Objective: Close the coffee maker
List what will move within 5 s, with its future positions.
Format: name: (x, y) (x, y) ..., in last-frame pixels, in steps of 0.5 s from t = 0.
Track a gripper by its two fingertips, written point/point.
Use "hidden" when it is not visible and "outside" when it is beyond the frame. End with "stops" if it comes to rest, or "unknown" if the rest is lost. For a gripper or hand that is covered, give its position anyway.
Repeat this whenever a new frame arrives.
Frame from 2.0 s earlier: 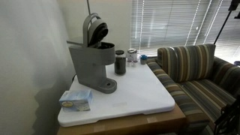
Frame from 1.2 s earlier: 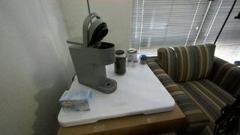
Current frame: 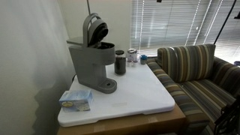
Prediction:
gripper: (159, 3)/(169, 0) outside outside outside outside (95, 5)/(85, 2) (93, 7)/(88, 5) (91, 5)/(89, 4) (90, 5)/(90, 5) (91, 13)/(91, 13) (91, 15)/(90, 15)

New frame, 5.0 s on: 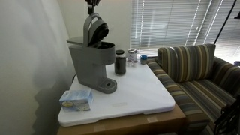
gray coffee maker lid: (96, 30) (97, 32) (100, 37) (101, 40) stops
gripper: (91, 15)/(90, 15) (96, 23)/(96, 23) (103, 30)/(103, 30) (107, 36)/(107, 36) (110, 41)/(110, 41) (107, 33)/(107, 33) (106, 26)/(106, 25) (111, 30)/(110, 30) (116, 36)/(116, 36) (116, 36)/(116, 36) (109, 32)/(109, 32)

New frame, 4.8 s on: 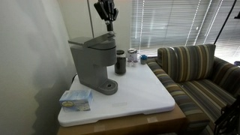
gray coffee maker: (94, 63) (94, 63) (94, 63) (96, 64) (98, 65) stops
gray coffee maker lid: (101, 41) (101, 41) (101, 42) (103, 43) (107, 44) stops
gripper: (110, 32)/(110, 32) (109, 32)/(109, 32) (110, 33)/(110, 33) (114, 35)/(114, 35) (120, 37)/(120, 37) (121, 44)/(121, 44) (121, 44)/(121, 44) (117, 43)/(117, 43) (113, 39)/(113, 39) (117, 35)/(117, 35) (124, 33)/(124, 33)

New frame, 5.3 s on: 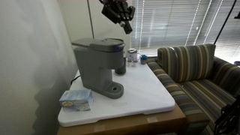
gripper: (128, 34)/(128, 34) (132, 37)/(132, 37) (134, 40)/(134, 40) (130, 43)/(130, 43) (125, 44)/(125, 44) (124, 44)/(124, 44) (125, 45)/(124, 45) (125, 47)/(125, 47) (125, 47)/(125, 47) (120, 43)/(119, 43) (117, 41)/(116, 41)

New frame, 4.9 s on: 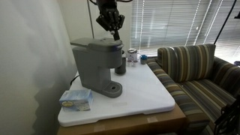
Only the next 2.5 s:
gripper: (117, 41)/(117, 41) (112, 38)/(112, 38) (100, 31)/(100, 31) (97, 28)/(96, 29) (98, 26)/(90, 27) (99, 22)/(84, 24)

